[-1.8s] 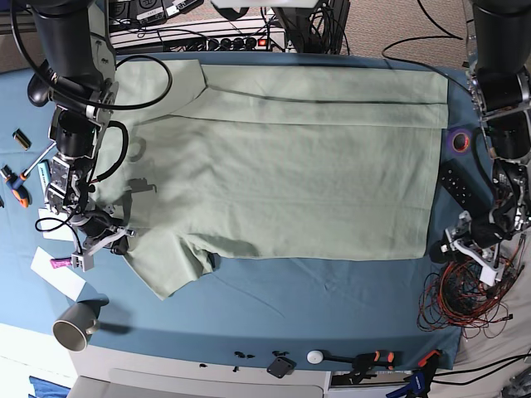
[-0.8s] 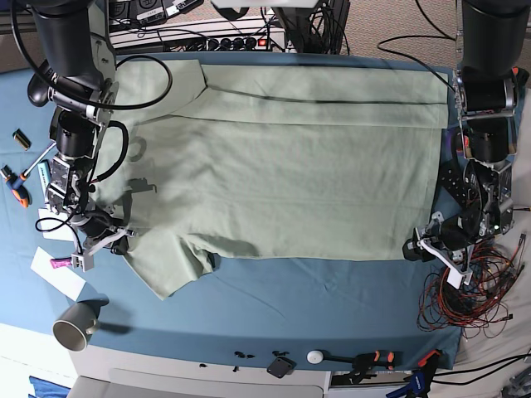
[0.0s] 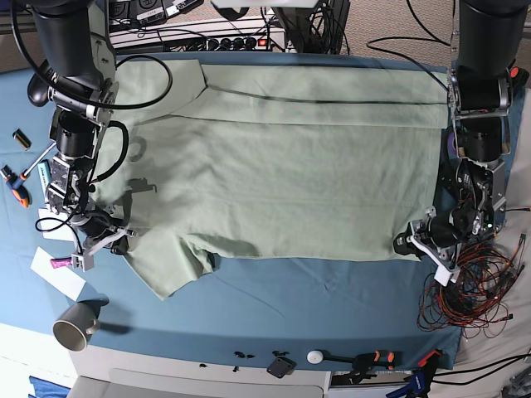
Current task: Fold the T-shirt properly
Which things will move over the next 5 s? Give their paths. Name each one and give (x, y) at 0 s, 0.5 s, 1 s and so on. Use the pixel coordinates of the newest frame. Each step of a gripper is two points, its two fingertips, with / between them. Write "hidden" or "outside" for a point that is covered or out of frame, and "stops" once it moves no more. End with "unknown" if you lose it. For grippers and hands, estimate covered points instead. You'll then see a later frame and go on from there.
light green T-shirt: (267, 166) (267, 167) (267, 163) (267, 160) (266, 154) (260, 142) (257, 133) (255, 131) (255, 127) stops
robot's left gripper: (406, 252)/(398, 254) (408, 257)/(406, 257) (402, 259)/(401, 259) (418, 250)/(418, 250) (418, 223)/(417, 223) (425, 211)/(424, 211) (423, 194)/(422, 194) (422, 187)/(422, 187) (437, 188)/(437, 188) (436, 173)/(435, 173) (435, 166)/(434, 166)
robot's right gripper: (135, 238)/(134, 238) (135, 238)/(134, 238) (140, 228)/(139, 228) (139, 223)/(138, 223) (139, 192)/(139, 192) (107, 174)/(106, 174) (98, 158)/(97, 158) (106, 151)/(105, 151) (100, 141)/(99, 141) (100, 136)/(99, 136) (103, 120)/(102, 120)

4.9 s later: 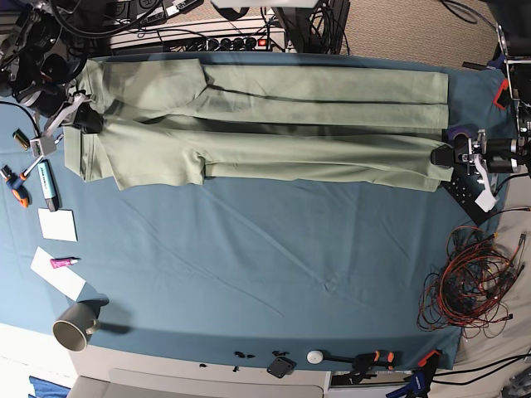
purple tape roll: (460, 141) (460, 141) (460, 140) (462, 137) (464, 134) (465, 133) (465, 133) (465, 133) (465, 134) (467, 136) (474, 141)
robot's left gripper: (435, 166)/(434, 166) (435, 166)/(434, 166) (436, 169)/(431, 169) (451, 168)/(444, 169) (461, 169)/(453, 169) (483, 177)/(476, 178) (486, 167)/(476, 164) (434, 133)/(434, 132) (452, 136)/(452, 136) (457, 129)/(456, 129) (464, 137)/(464, 137)
robot's right gripper: (103, 121)/(102, 121) (103, 117)/(103, 117) (106, 116)/(99, 117) (110, 115)/(96, 118) (111, 118)/(97, 120) (104, 123)/(88, 126) (98, 136)/(81, 142) (108, 136)/(91, 141) stops

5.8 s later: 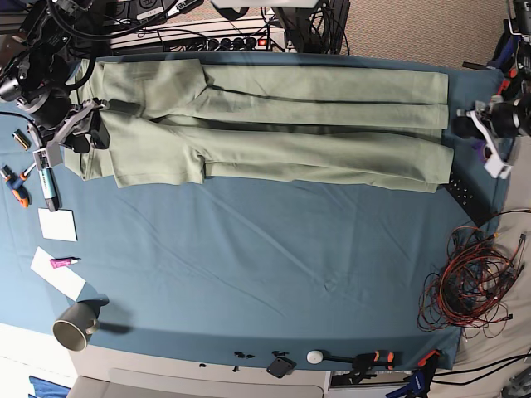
light green T-shirt: (254, 124) (254, 124) (254, 124) (254, 124) (254, 124) (251, 123) (245, 122) (221, 121) (195, 120) (187, 121) (186, 121)
robot's left gripper: (457, 138)/(457, 138) (486, 159)/(471, 159) (458, 149)/(441, 150) (447, 149)/(432, 152) (441, 139)/(428, 142) (425, 142)/(413, 145) (413, 134)/(412, 134) (325, 118)/(325, 117) (212, 120)/(211, 118) (211, 129)/(210, 127) (201, 137)/(189, 117)

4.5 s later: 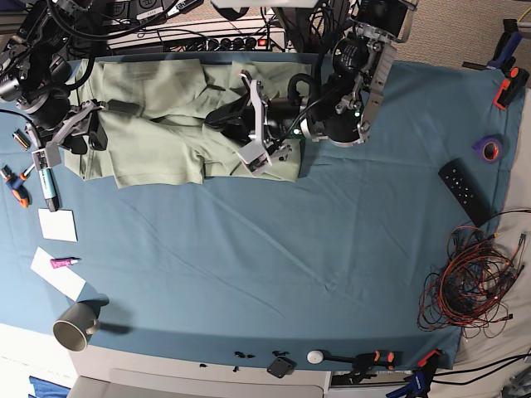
robot's left gripper: (211, 129)/(210, 127) (201, 137)/(189, 117) (189, 116)/(189, 116) (272, 152)/(272, 152) (262, 132)/(262, 132) (237, 140)/(237, 140) (208, 157)/(208, 156) (251, 193)/(250, 193) (263, 153)/(263, 152) (255, 143)/(255, 143) (260, 147)/(259, 146)

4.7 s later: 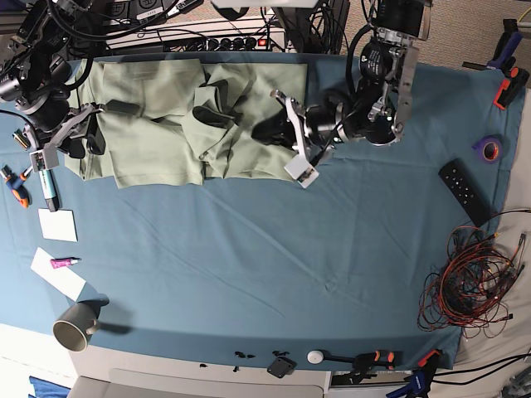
robot's left gripper: (258, 142)/(257, 142) (241, 146)/(241, 146) (218, 125)/(218, 125) (193, 146)/(193, 146) (184, 192)/(184, 192) (184, 152)/(184, 151) (230, 140)/(230, 139) (213, 137)/(212, 136) (178, 163)/(178, 163) (208, 138)/(207, 137) (225, 114)/(225, 114)
robot's right gripper: (105, 143)/(88, 147) (105, 143)/(88, 147) (105, 142)/(87, 147) (118, 142)/(100, 146) stops

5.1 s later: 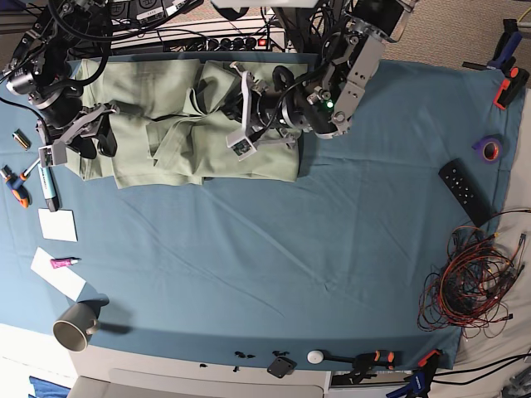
robot's left gripper: (225, 115)/(225, 115) (173, 71)/(173, 71) (158, 48)/(157, 44) (162, 63)/(158, 39) (162, 63)/(158, 39) (162, 63)/(158, 40) (162, 66)/(158, 43) (164, 69)/(158, 46) (164, 69)/(158, 45) (161, 72)/(157, 50) (184, 97)/(176, 76)
robot's right gripper: (117, 145)/(100, 148) (117, 146)/(100, 149) (95, 149)/(76, 152) (63, 149)/(50, 148) (77, 130)/(66, 124) (77, 129)/(66, 123) (94, 130)/(82, 126) (104, 133)/(92, 130) (102, 129)/(97, 128) (101, 148)/(101, 147) (108, 144)/(107, 145)

